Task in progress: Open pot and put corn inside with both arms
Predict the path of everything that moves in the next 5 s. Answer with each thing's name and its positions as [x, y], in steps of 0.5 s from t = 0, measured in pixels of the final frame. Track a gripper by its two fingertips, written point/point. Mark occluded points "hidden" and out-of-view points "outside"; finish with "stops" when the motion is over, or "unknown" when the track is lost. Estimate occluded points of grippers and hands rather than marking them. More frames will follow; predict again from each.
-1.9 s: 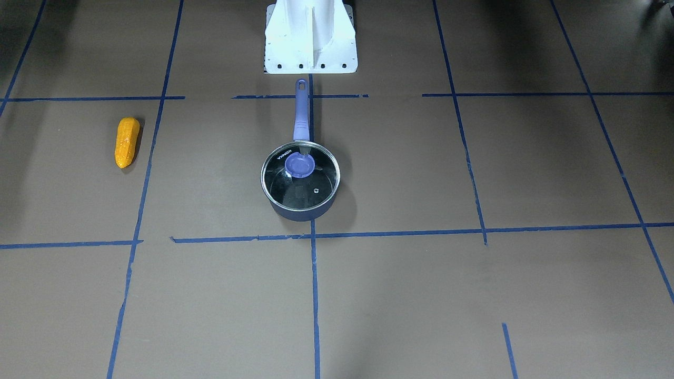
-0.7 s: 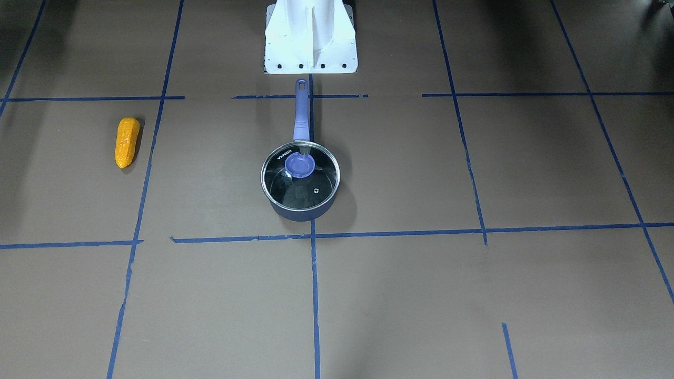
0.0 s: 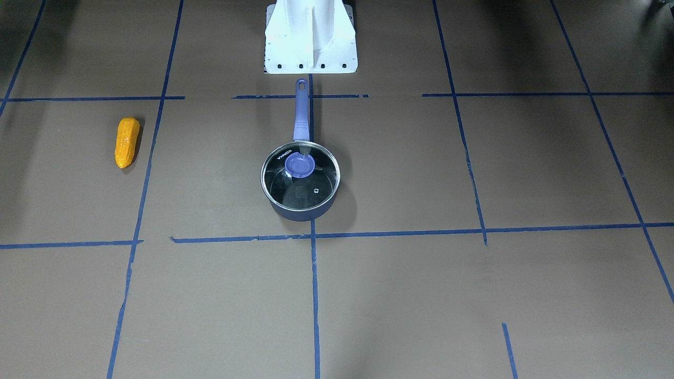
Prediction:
robot's left gripper: outside outside/[654, 103] [622, 111]/[577, 107] [512, 113]/[466, 111] [429, 113]/[382, 109] [354, 131]/[307, 129] [322, 145]/[279, 141] [318, 160]/[276, 156] [318, 165]/[277, 162] [318, 172]/[277, 168] [316, 175]/[279, 171]

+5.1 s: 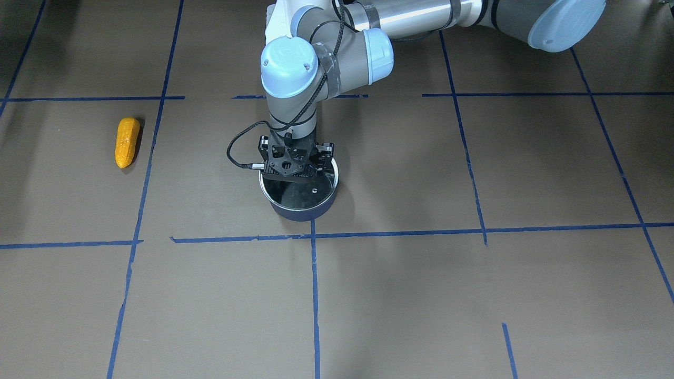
glass lid with blue knob: [298, 175] [299, 160] [344, 158] [394, 159] [414, 171] [418, 176] stops
robot's left gripper: [314, 174]/[281, 170] [313, 153]/[283, 149] [358, 151]/[328, 147] [423, 152]/[394, 146] [428, 171]/[402, 165] [432, 175]/[407, 170] [437, 174]/[411, 169] [437, 172]/[412, 167] [443, 167]/[411, 162] [449, 153]/[412, 148] [455, 136]/[416, 132]
robot's right gripper: outside outside outside outside outside outside outside outside [16, 153]/outside [54, 157]/[8, 161] [111, 156]/[71, 158]

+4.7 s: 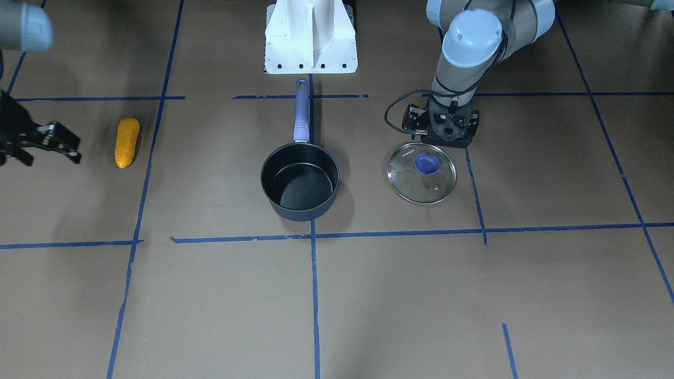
yellow corn cob: [127, 142] [127, 142] [127, 142] [128, 142] [130, 141] [140, 147] [191, 159] [255, 173] [286, 176] [295, 179] [299, 181]
robot's left gripper: [452, 143]/[414, 138] [456, 134]/[417, 130] [459, 132]/[419, 128] [462, 134]/[422, 129] [464, 134]/[423, 130] [469, 137]/[427, 131] [509, 146]/[465, 138] [548, 150]/[504, 140] [564, 150]/[520, 140] [575, 151]/[529, 141] [588, 152]/[542, 142]
robot's right gripper: [80, 160]/[36, 163] [125, 151]/[87, 152] [142, 141]/[106, 140] [145, 141]/[112, 140] [141, 140]/[126, 139] [147, 142]/[132, 143] [200, 152]/[183, 154] [268, 166]/[251, 167] [305, 167]/[288, 168] [308, 168]/[292, 169] [322, 161]/[284, 162]

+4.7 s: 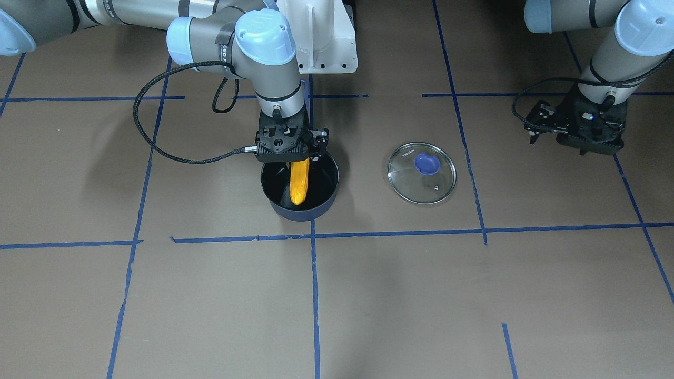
robot's left gripper: [579, 151]/[533, 141] [599, 151]/[552, 141] outside/[642, 147] outside outside outside stops
robot's right gripper: [311, 166]/[292, 167] [318, 162]/[278, 164] [239, 186]/[194, 189] [115, 208]/[66, 216] outside outside outside outside outside stops

